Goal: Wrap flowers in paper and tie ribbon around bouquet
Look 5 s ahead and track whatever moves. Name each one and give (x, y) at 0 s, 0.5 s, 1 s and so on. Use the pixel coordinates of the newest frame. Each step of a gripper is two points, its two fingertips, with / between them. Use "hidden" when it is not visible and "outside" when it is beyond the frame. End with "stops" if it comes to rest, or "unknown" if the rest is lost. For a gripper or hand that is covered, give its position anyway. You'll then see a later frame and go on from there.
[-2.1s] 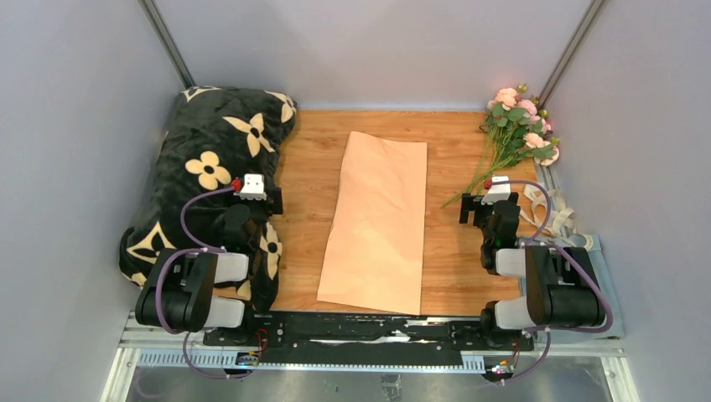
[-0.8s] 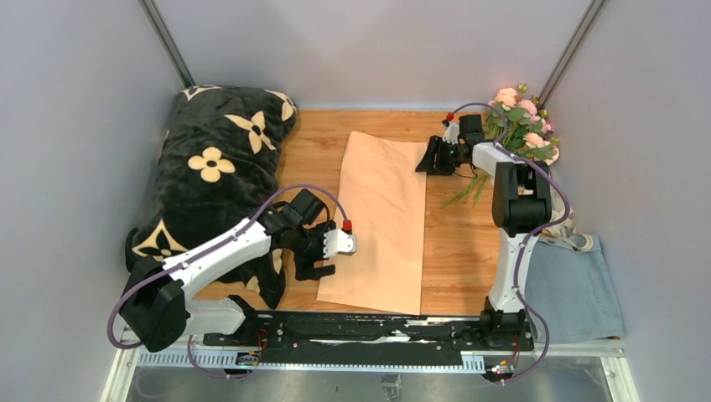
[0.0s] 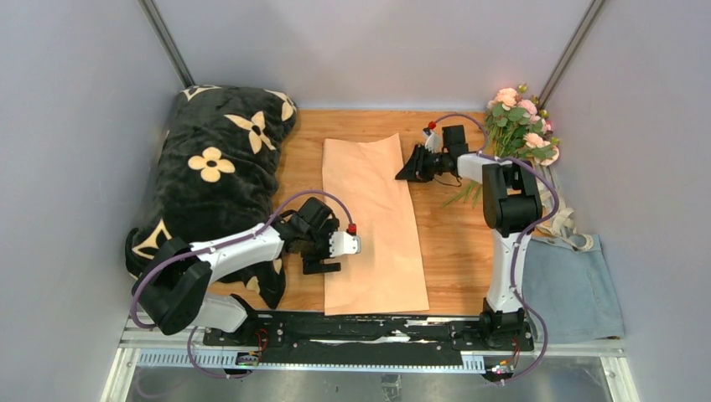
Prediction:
peach and green wrapping paper: (371, 227) (378, 221) (399, 173) (406, 161) (413, 155) (414, 154) (416, 151) (418, 148) (421, 144) stops
robot's left gripper: (322, 239)/(323, 268) (313, 222)/(316, 251) (308, 181)/(316, 213) (376, 148)/(394, 182) (386, 166)/(398, 197) (380, 174)/(391, 199) (388, 178)/(399, 197) (387, 176)/(396, 191) (388, 177)/(401, 195) (392, 170)/(403, 185) (393, 170)/(393, 170)
robot's right gripper: (396, 178)/(398, 179) (401, 174)/(401, 174) (438, 138)/(438, 138) (432, 130)/(432, 130) (439, 125)/(439, 125) (440, 123)/(440, 123) stops

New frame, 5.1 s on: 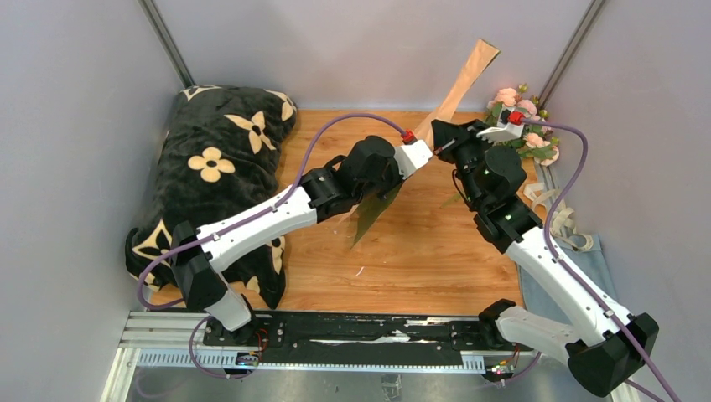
peach and green wrapping paper: (422, 143) (411, 156) (397, 169) (372, 177) (372, 168) (369, 171) (372, 175) (372, 177) (375, 181) stops
robot's left gripper: (394, 171)/(394, 171) (374, 153)/(374, 153) (333, 135)/(333, 135) (301, 151)/(301, 151) (298, 146)/(298, 146) (298, 160)/(298, 160) (303, 153)/(303, 153) (306, 160)/(306, 160) stops
robot's right gripper: (436, 120)/(436, 120) (444, 162)/(467, 170) (443, 178)/(468, 182) (440, 179)/(461, 184) (418, 206)/(435, 215) (432, 208)/(451, 215) (431, 225)/(451, 233) (414, 213)/(427, 223) (422, 243)/(437, 256) (414, 227)/(426, 239) (405, 226)/(417, 236)

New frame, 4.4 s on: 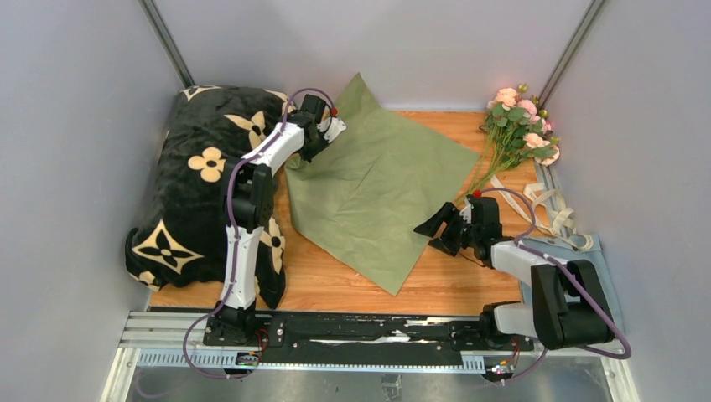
peach and green wrapping paper: (377, 184) (378, 184) (380, 184) (383, 185) (394, 189) (397, 195) (395, 195) (392, 190) stops
peach rose stem: (497, 140) (497, 140) (497, 140) (497, 140) (497, 140) (497, 140) (497, 140) (506, 124) (483, 108) (385, 155) (383, 162)
peach two-bloom rose stem: (509, 165) (509, 165) (509, 165) (509, 165) (509, 165) (509, 165) (509, 165) (514, 173) (526, 191) stops
robot's left gripper: (306, 158)/(306, 158) (308, 158)/(308, 158) (309, 158)/(309, 158) (329, 155)/(329, 155) (326, 158)/(326, 158) (330, 161)/(330, 161) (337, 163)/(337, 163) (325, 166)/(325, 166) (330, 159)/(333, 163) (297, 122)/(318, 144) (290, 160)/(309, 182)
robot's right gripper: (416, 230)/(430, 243) (408, 227)/(421, 237) (399, 223)/(409, 230) (427, 203)/(444, 205) (485, 185)/(510, 194) (496, 145)/(515, 152) (485, 146)/(498, 150) (498, 148)/(498, 148) (488, 106)/(488, 106) (380, 167)/(382, 167) (446, 145)/(464, 146)

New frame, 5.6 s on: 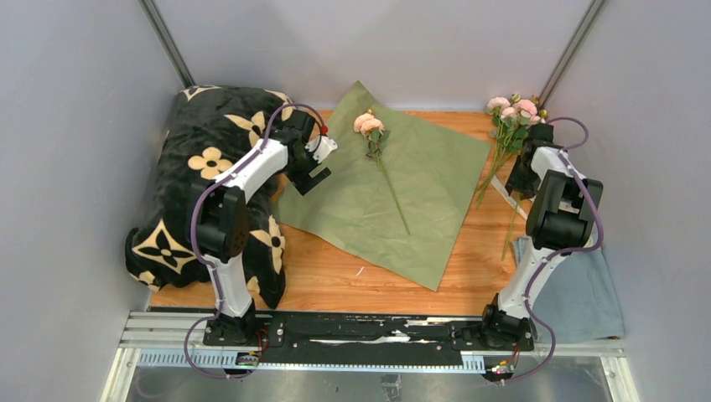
peach two-bloom rose stem: (524, 193) (537, 171) (444, 106) (356, 150) (353, 171) stops
pink rose stem: (509, 142) (509, 142) (509, 142) (509, 142) (509, 142) (509, 142) (509, 142) (510, 141) (509, 125) (447, 68) (377, 150)
robot's left gripper: (287, 170)/(305, 191) (287, 170)/(306, 191) (274, 174)/(295, 195) (263, 193)/(284, 216) (282, 207)/(299, 229) (281, 215)/(298, 237) (278, 206)/(295, 229) (287, 169)/(306, 190) (296, 166)/(315, 187) (353, 134)/(367, 155) (332, 167)/(350, 180)
robot's right gripper: (512, 195)/(522, 198) (526, 195)/(526, 195) (403, 119)/(403, 119) (356, 167)/(370, 162) (420, 190)/(436, 186) (500, 182)/(510, 186) (501, 150)/(507, 153) (502, 155)/(503, 156) (524, 140)/(524, 140) (432, 100)/(432, 100) (367, 153)/(369, 153)

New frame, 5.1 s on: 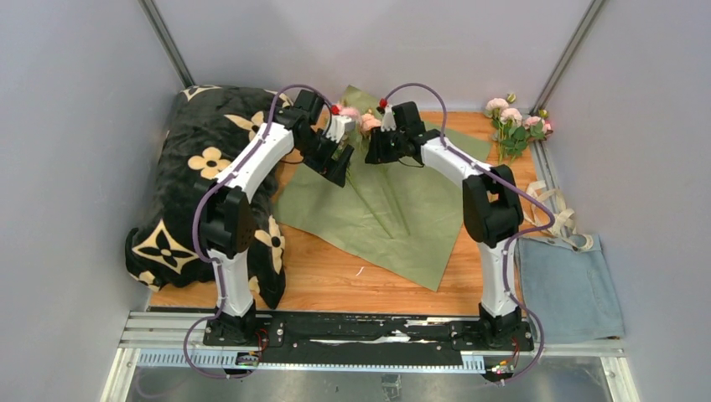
pink leafy rose stem: (515, 154) (515, 154) (515, 154) (534, 146) (494, 142) (395, 146) (383, 149) stops
pale pink rose stem: (502, 144) (502, 144) (502, 144) (502, 144) (502, 144) (502, 144) (502, 144) (503, 145) (481, 137) (391, 104) (375, 155)
robot's left gripper: (326, 173)/(345, 184) (321, 175)/(332, 180) (336, 163)/(346, 169) (347, 159)/(359, 168) (329, 137)/(346, 153) (290, 164)/(308, 176) (287, 166)/(306, 177) (287, 168)/(306, 179) (287, 168)/(306, 179) (283, 174)/(301, 187) (281, 215)/(295, 235)
robot's right gripper: (366, 160)/(373, 159) (489, 138)/(499, 142) (509, 155)/(513, 158) (523, 158)/(523, 158) (528, 113)/(528, 113) (380, 143)/(380, 143) (430, 131)/(446, 130) (497, 160)/(507, 162) (512, 160)/(512, 160) (399, 130)/(399, 130) (396, 150)/(413, 147)

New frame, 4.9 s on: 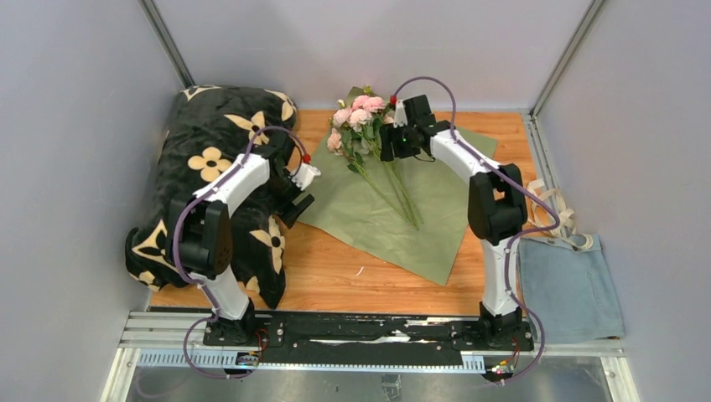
peach rose stem: (396, 164) (396, 164) (396, 164) (395, 165) (394, 166) (392, 167) (390, 168) (387, 169) (379, 174) stops
peach two-bloom rose stem: (361, 170) (361, 170) (361, 170) (361, 170) (358, 170) (356, 170) (355, 171) (352, 172) (344, 174) stops
pink rose stem: (374, 157) (374, 157) (374, 157) (374, 157) (373, 157) (370, 158) (369, 159) (366, 160) (360, 163) stops
pink leafy rose stem: (383, 149) (383, 149) (383, 149) (383, 149) (382, 150) (380, 151) (379, 152) (377, 153) (371, 156) stops
pale pink rose stem: (375, 155) (375, 155) (375, 155) (375, 155) (373, 156) (370, 157) (369, 158) (367, 159) (361, 161) stops
robot's left gripper: (276, 209)/(292, 226) (298, 220)/(299, 248) (329, 226)/(317, 253) (323, 212)/(318, 224) (314, 211)/(314, 211) (310, 213)/(310, 213) (310, 215)/(310, 215) (324, 201)/(317, 230) (356, 240)/(350, 273) (360, 250)/(360, 250) (348, 245)/(348, 245)
robot's right gripper: (383, 158)/(398, 155) (469, 179)/(484, 184) (413, 204)/(428, 205) (398, 205)/(415, 202) (405, 266)/(407, 237) (436, 308)/(421, 281) (423, 283)/(419, 276) (410, 271)/(410, 271) (386, 267)/(386, 267) (383, 264)/(382, 249) (368, 200)/(386, 190)

